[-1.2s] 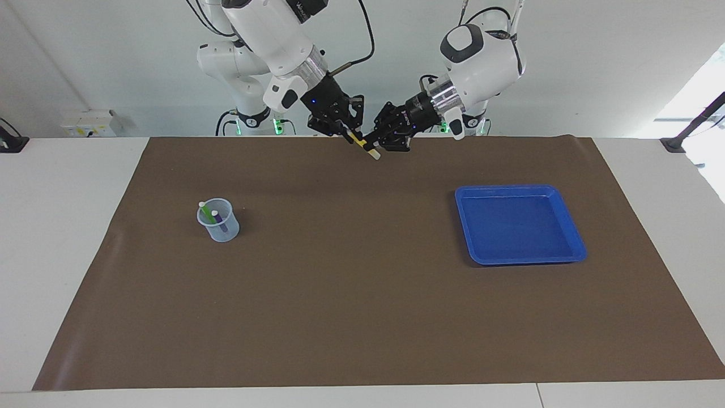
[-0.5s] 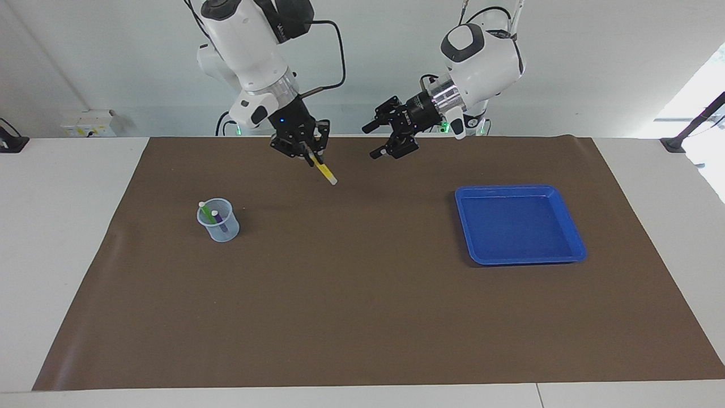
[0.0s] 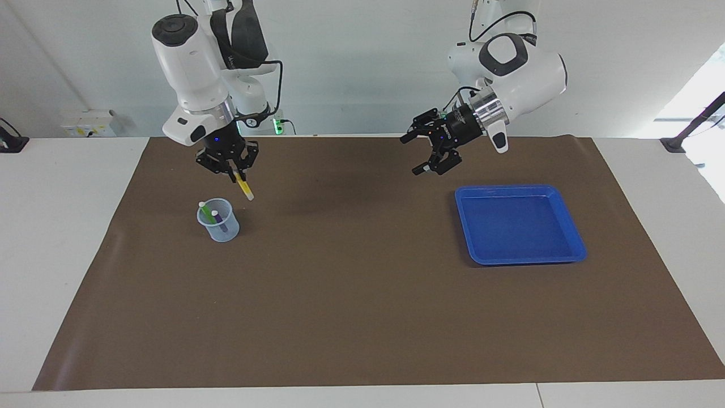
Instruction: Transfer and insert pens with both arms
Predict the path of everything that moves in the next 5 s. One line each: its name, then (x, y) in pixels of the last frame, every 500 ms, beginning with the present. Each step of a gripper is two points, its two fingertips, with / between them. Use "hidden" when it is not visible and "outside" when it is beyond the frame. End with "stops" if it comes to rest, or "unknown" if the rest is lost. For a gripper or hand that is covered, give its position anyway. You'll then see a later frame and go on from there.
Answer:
yellow pen: (242, 184) (214, 186) (213, 197) (216, 207) (218, 211) (221, 213) stops
robot's left gripper: (413, 171)/(401, 143) (431, 181)/(422, 155) (466, 192)/(457, 168) (495, 187)/(499, 168) (538, 171)/(561, 159) (537, 155)/(571, 153) (534, 148)/(569, 148) (532, 143)/(568, 141) stops
robot's right gripper: (236, 180)/(243, 179) (205, 181)/(212, 180) (204, 191)/(211, 190) (209, 204)/(216, 203) (211, 209)/(218, 208) (214, 209)/(221, 207) (215, 209)/(221, 208) (207, 210)/(228, 205) (194, 208)/(228, 201) (177, 192)/(215, 187) (159, 159)/(200, 158)

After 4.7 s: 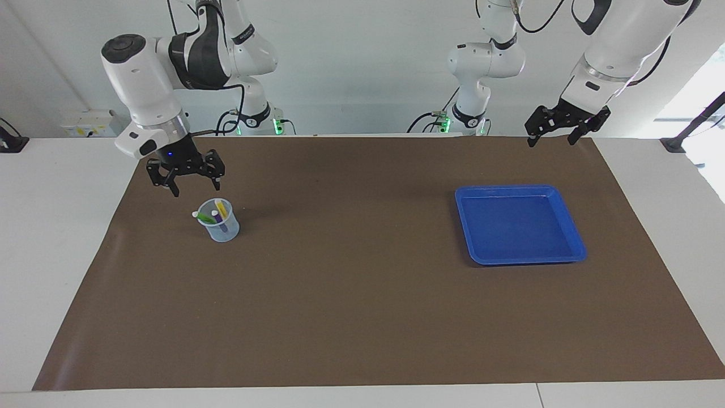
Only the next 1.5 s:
robot's right gripper: (171, 183)/(210, 179) (154, 150)/(195, 149) (143, 142)/(185, 144) (145, 143)/(186, 145)

